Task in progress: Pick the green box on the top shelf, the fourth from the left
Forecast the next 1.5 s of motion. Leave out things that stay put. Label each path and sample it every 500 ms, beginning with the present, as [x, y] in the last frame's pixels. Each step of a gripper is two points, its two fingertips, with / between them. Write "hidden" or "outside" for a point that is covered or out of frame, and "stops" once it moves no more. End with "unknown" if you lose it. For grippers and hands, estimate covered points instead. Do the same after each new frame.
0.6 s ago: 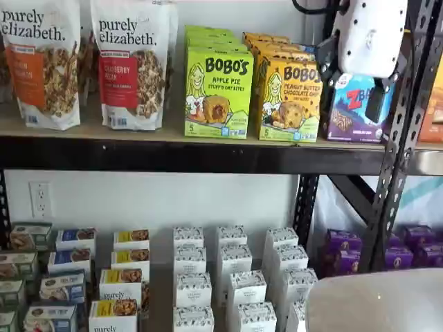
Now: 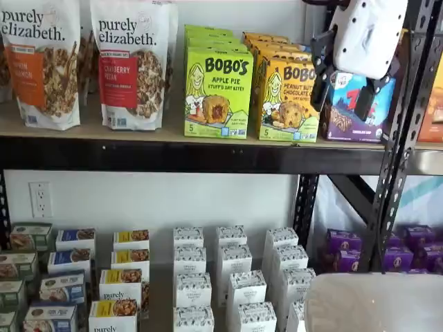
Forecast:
white gripper with black fingers: [316, 109]/[361, 119] [301, 94]/[343, 104] [286, 80]/[327, 91] [271, 70]/[314, 80]

